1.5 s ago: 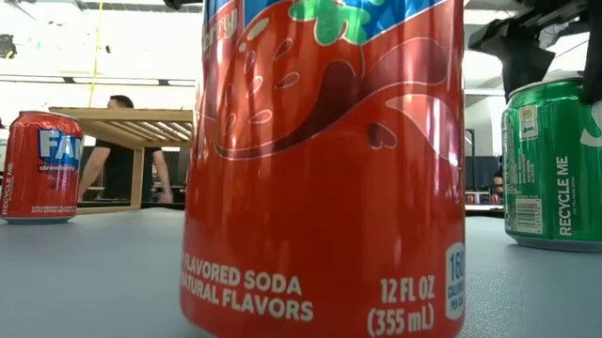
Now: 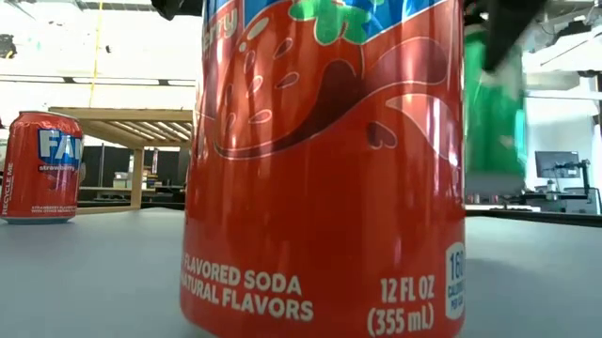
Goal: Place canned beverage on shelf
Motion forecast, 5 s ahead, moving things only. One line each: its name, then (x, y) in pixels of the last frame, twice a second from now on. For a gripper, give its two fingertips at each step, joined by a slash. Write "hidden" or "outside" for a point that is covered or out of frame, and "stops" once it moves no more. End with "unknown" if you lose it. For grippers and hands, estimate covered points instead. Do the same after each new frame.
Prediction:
green Sprite can: (487, 111) (330, 84) (173, 57) (149, 139) (135, 158) (127, 157) (122, 157) (119, 157) stops
robot's left gripper: (219, 12)/outside (211, 27)/(202, 5) (205, 36)/(194, 21) (186, 50)/(177, 41) (186, 50)/(177, 40) (186, 51)/(178, 38) (166, 28)/outside (180, 49)/outside (166, 88)/(173, 49) (142, 109)/(163, 83) (121, 120)/(148, 104)
robot's right gripper: (459, 70)/(436, 96) outside outside/(183, 34) (145, 113)/(174, 137) (134, 111)/(165, 136) (140, 58)/(169, 98) (323, 41)/(310, 76) (439, 65)/(425, 75) (486, 115)/(485, 115) (481, 119)/(481, 119) (487, 119)/(487, 119)

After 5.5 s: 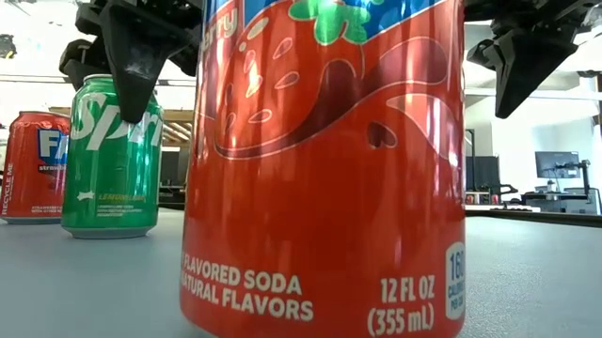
green Sprite can: (113, 157) (117, 157) (149, 118) (190, 21) (220, 23) (216, 60) (207, 89) (206, 101) (207, 93) (191, 84) (183, 82)
robot's left gripper: (105, 138)/(133, 120) (113, 137)/(136, 119) (148, 104)/(165, 73) (185, 23)/outside (212, 44)/(214, 20) (205, 60)/(210, 44) (185, 81)/(195, 71) (192, 96)/(204, 88) (190, 80)/(203, 71) (175, 75)/(187, 64) (171, 81)/(182, 68)
robot's right gripper: (487, 119)/(487, 119) (487, 119)/(487, 119) (487, 119)/(487, 119) (485, 116)/(485, 116) (458, 97)/(458, 97) (441, 100)/(441, 100) (427, 108)/(427, 108) (406, 114)/(406, 114) (402, 116)/(402, 116) (400, 115)/(400, 115) (396, 113)/(396, 113)

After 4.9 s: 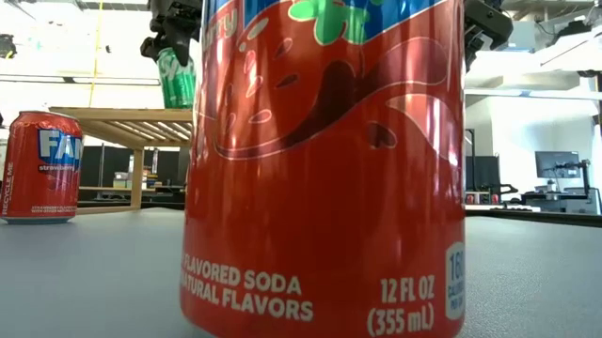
green Sprite can: (182, 83) (188, 82) (194, 79) (200, 73) (174, 73) stops
robot's left gripper: (171, 79)/(183, 66) (175, 74)/(187, 61) (191, 79)/(203, 65) (193, 71)/(204, 55) (164, 68)/(174, 53) (162, 71)/(172, 55) (163, 71)/(175, 51) (164, 70)/(173, 54) (167, 66)/(176, 48) (170, 63)/(177, 42) (173, 57)/(179, 38)
robot's right gripper: (397, 114)/(397, 114) (396, 113)/(396, 113) (393, 111)/(393, 111) (394, 111)/(394, 111) (391, 110)/(391, 110) (385, 106)/(385, 106) stops

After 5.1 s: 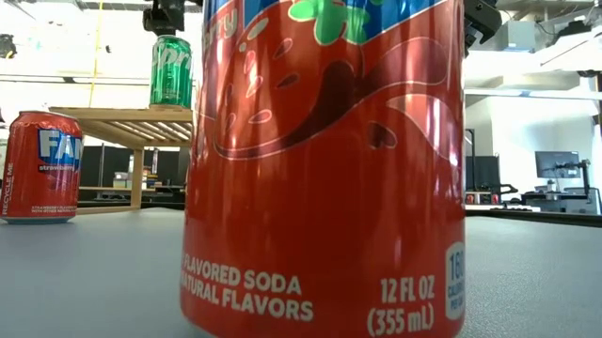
green Sprite can: (171, 73) (171, 73) (171, 73) (171, 73) (172, 73) (176, 73) (184, 74) (189, 75) (193, 77) (193, 76) hidden
robot's left gripper: (176, 50)/(182, 31) (147, 5)/outside (141, 45)/(147, 27) (141, 80)/(145, 69) (152, 84)/(164, 83) (166, 70)/(177, 70) (178, 76)/(193, 74) (185, 80)/(197, 77) (190, 81)/(201, 79) (191, 77)/(196, 70) (205, 87)/(208, 78)

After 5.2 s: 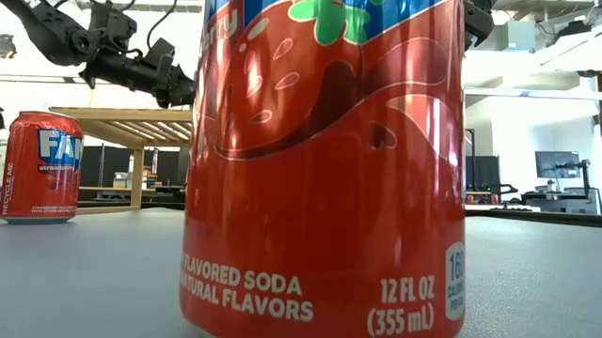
robot's left gripper: (205, 94)/(208, 86) (207, 99)/(210, 92) (209, 105)/(212, 99) (211, 106)/(213, 98) (210, 108)/(213, 101) (210, 110)/(213, 101) (208, 112)/(212, 104) (209, 116)/(211, 106) (209, 110)/(210, 101) stops

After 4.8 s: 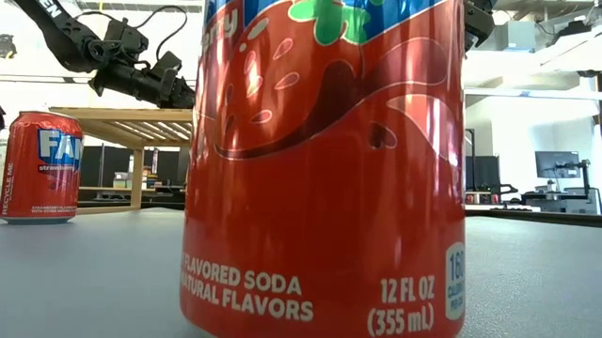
robot's left gripper: (208, 108)/(211, 100) (207, 109)/(211, 103) (207, 109)/(211, 103) (206, 110)/(211, 104) (200, 100)/(205, 92) (182, 96)/(192, 88) (182, 65)/(185, 45) outside (121, 5)/outside (124, 43)/outside (173, 36)/outside
robot's right gripper: (388, 111)/(388, 111) (388, 111)/(388, 111) (388, 111)/(388, 111) (388, 111)/(388, 111) (388, 111)/(388, 111) (386, 110)/(386, 110) (364, 93)/(364, 93) (332, 35)/(332, 35) outside (304, 34)/(304, 34) (339, 51)/(339, 51)

